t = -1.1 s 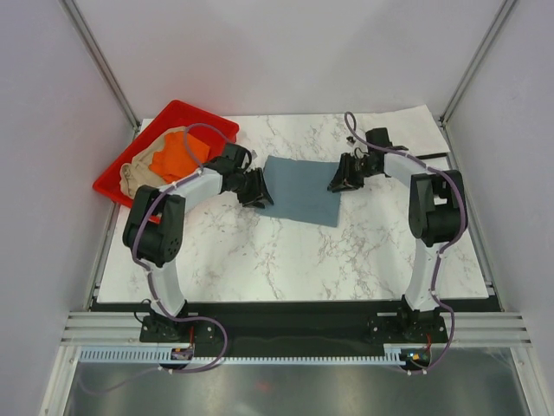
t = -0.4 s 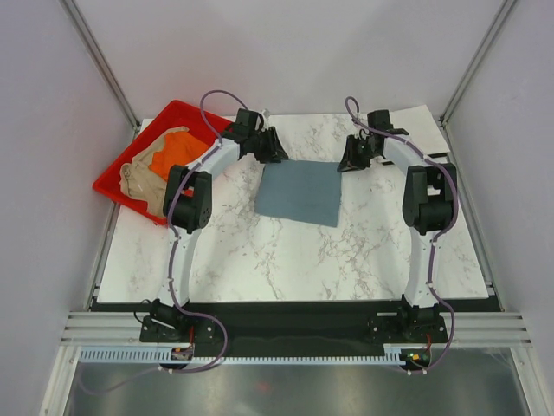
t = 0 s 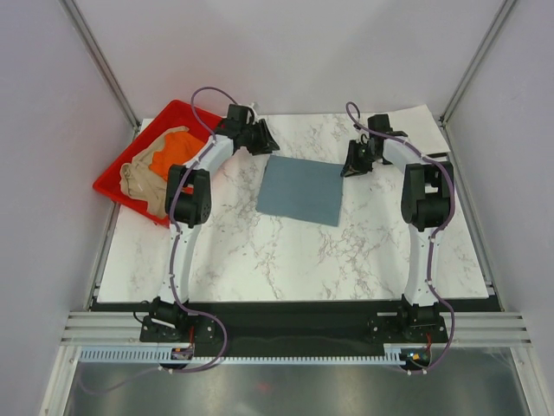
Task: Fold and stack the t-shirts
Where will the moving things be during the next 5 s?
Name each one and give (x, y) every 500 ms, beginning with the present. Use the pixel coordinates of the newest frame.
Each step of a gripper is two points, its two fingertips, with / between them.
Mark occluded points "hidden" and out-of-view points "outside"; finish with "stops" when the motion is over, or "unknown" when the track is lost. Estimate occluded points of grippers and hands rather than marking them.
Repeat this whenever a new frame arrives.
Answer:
folded blue-grey t-shirt: (300, 190) (300, 190) (300, 190) (300, 190) (300, 190) (300, 190) (300, 190) (300, 190) (307, 188) (331, 176) (361, 160)
robot's left gripper: (273, 152)/(280, 149) (266, 157)/(273, 154) (263, 211)/(271, 208) (258, 216)/(265, 213) (252, 211)/(261, 207) (258, 210)/(261, 208) (258, 210)/(260, 209) (258, 210)/(260, 209) (257, 211)/(261, 209) (255, 205)/(262, 201) (261, 204)/(266, 201)
robot's right gripper: (344, 175)/(346, 175) (340, 170)/(352, 173) (335, 167)/(347, 169) (335, 166)/(346, 168) (334, 167)/(344, 168) (334, 168)/(343, 168) (333, 169)/(342, 170) (332, 172)/(339, 173) (339, 176)/(339, 176) (364, 156)/(364, 156) (390, 131)/(390, 131)

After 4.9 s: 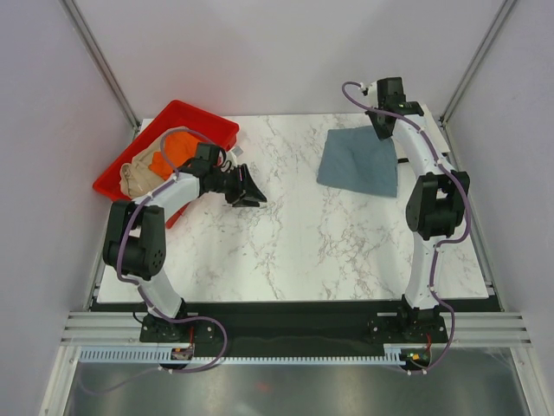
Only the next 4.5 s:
folded blue-grey t-shirt: (358, 161) (377, 148) (384, 139) (391, 129) (396, 129) (401, 133) stops
robot's left gripper: (260, 204)/(266, 200) (263, 205)/(268, 202) (263, 205)/(268, 202) (263, 205)/(268, 201) (263, 205)/(269, 202) (269, 209)/(275, 206) (265, 173)/(274, 174) (248, 192)/(263, 200) (237, 207)/(252, 218) (235, 209)/(250, 221)
robot's right gripper: (388, 133)/(388, 133) (402, 117)/(402, 117) (415, 104)/(415, 104) (423, 89)/(423, 89) (433, 92)/(433, 92) (437, 89)/(461, 75) (367, 93)/(399, 86) (353, 173)/(382, 175) (362, 194)/(390, 196) (362, 193)/(390, 197)

